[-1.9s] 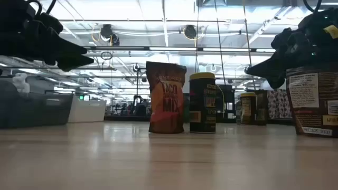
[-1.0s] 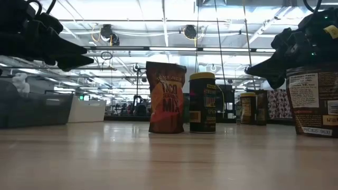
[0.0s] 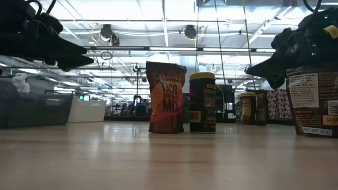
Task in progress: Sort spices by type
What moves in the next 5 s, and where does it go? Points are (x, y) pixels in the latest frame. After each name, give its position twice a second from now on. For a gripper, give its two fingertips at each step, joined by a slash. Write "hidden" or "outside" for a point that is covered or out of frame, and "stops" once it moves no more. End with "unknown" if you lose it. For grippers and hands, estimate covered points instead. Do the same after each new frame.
robot's left gripper: (94, 62)/(86, 53) (94, 62)/(86, 53) (95, 50)/(87, 32) (95, 39)/(86, 18) (105, 29)/(99, 13) (126, 31)/(119, 18) (124, 41)/(123, 33) (113, 41)/(107, 30) (114, 22)/(105, 10) (89, 28)/(87, 20) (84, 45)/(85, 44)
robot's right gripper: (247, 71)/(247, 71) (247, 70)/(247, 70) (246, 64)/(246, 64) (238, 28)/(238, 28) (231, 22)/(231, 23) (257, 20)/(253, 28) (264, 30)/(256, 35) (243, 42)/(233, 49) (235, 51)/(220, 59) (205, 22)/(191, 30) (200, 22)/(187, 28)

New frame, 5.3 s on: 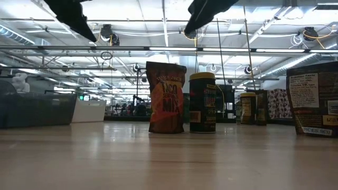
black spice can with yellow lid: (202, 102) (202, 102) (202, 102) (202, 102) (202, 102) (184, 89) (153, 66) (123, 44) (102, 61) (100, 62) (118, 48)
robot's left gripper: (96, 42)/(94, 39) (96, 31)/(91, 18) (98, 39)/(93, 28) (98, 39)/(93, 28) (97, 41)/(92, 29) (97, 41)/(93, 29) (95, 39)/(93, 29) (92, 40)/(92, 31) (92, 27)/(90, 16) (88, 33)/(89, 26) (95, 34)/(95, 28)
robot's right gripper: (198, 24)/(187, 34) (197, 48)/(185, 54) (204, 73)/(191, 79) (207, 81)/(194, 85) (205, 86)/(193, 89) (211, 75)/(202, 77) (172, 27)/(169, 30) (126, 33)/(128, 35) (99, 52)/(105, 56) (99, 58)/(105, 62) (125, 43)/(128, 46)

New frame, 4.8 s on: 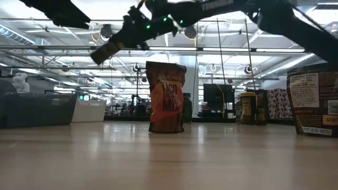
black spice can with yellow lid: (108, 51) (134, 44) (128, 32) (121, 23) (119, 23) (119, 22) (120, 22) (120, 30) (110, 22) (96, 9) (95, 8)
robot's left gripper: (91, 29)/(92, 23) (102, 39)/(99, 31) (121, 33)/(111, 18) (129, 37)/(117, 19) (133, 33)/(119, 14) (131, 30)/(122, 18) (132, 31)/(125, 20) (129, 36)/(127, 29) (126, 34)/(124, 28) (108, 16)/(103, 6) (104, 10)/outside
robot's right gripper: (112, 40)/(116, 44) (138, 28)/(137, 33) (135, 10)/(130, 17) (130, 7)/(125, 12) (129, 6)/(124, 11) (129, 6)/(124, 11) (134, 7)/(128, 13) (150, 22)/(145, 29) (154, 33)/(152, 40) (145, 46)/(143, 54) (127, 35)/(126, 40)

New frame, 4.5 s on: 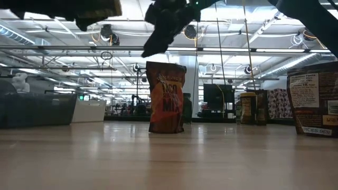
black spice can with yellow lid: (96, 9) (95, 8) (94, 7) (92, 6) (94, 10) (95, 19) (96, 30) (93, 47) (86, 69) (86, 83) (88, 93)
robot's left gripper: (108, 16)/(103, 6) (104, 10)/outside (104, 12)/(101, 2) (104, 13)/(101, 3) (105, 19)/(101, 8) (110, 29)/(107, 19) (109, 32)/(110, 25) (93, 54)/(102, 53) (86, 74)/(97, 73) (85, 87)/(96, 87) (87, 95)/(98, 95)
robot's right gripper: (145, 46)/(143, 54) (127, 35)/(126, 40) (122, 23)/(122, 23) (116, 13)/(116, 13) (114, 8)/(114, 8) (112, 2)/(112, 2) (127, 12)/(127, 12) (140, 45)/(140, 45) (168, 31)/(168, 31) (179, 27)/(179, 27) (179, 28)/(179, 28)

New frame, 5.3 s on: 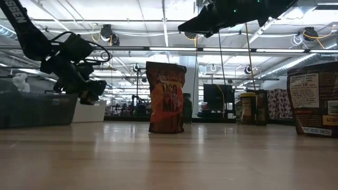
black spice can with yellow lid: (89, 97) (90, 98) (90, 100) (91, 104) stops
robot's left gripper: (88, 98)/(99, 99) (88, 98)/(99, 99) (90, 99)/(101, 99) (92, 98)/(105, 98) (91, 84)/(103, 83) (108, 61)/(114, 53) (122, 37)/(122, 27) (125, 39)/(124, 29) stops
robot's right gripper: (179, 28)/(179, 28) (179, 28)/(179, 28) (179, 28)/(179, 28) (179, 28)/(179, 28) (179, 28)/(179, 28) (192, 37)/(192, 37) (223, 59)/(226, 60) (234, 76)/(246, 77) (237, 90)/(250, 88) (240, 100)/(254, 98) (241, 100)/(251, 99)

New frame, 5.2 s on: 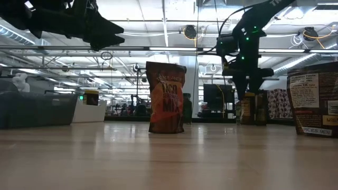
brown spice can with yellow lid: (248, 109) (220, 88) (181, 38) (175, 35) (169, 34) (162, 30) (162, 30) (162, 32) (158, 32) (117, 53) (89, 66)
robot's left gripper: (125, 39)/(124, 30) (125, 40)/(124, 29) (139, 40)/(136, 25) (163, 37)/(157, 19) (174, 39)/(167, 19) (174, 39)/(167, 19) (174, 39)/(169, 22) (174, 36)/(170, 24) (166, 36)/(164, 26) (122, 56)/(126, 54) (86, 67)/(94, 68)
robot's right gripper: (243, 100)/(251, 99) (217, 74)/(224, 79) (187, 22)/(187, 33) (183, 11)/(181, 24) (177, 18)/(175, 29) (171, 12)/(170, 24) (171, 12)/(170, 24) (169, 6)/(167, 24) (181, 5)/(179, 21) (197, 26)/(195, 38) (207, 29)/(206, 41)

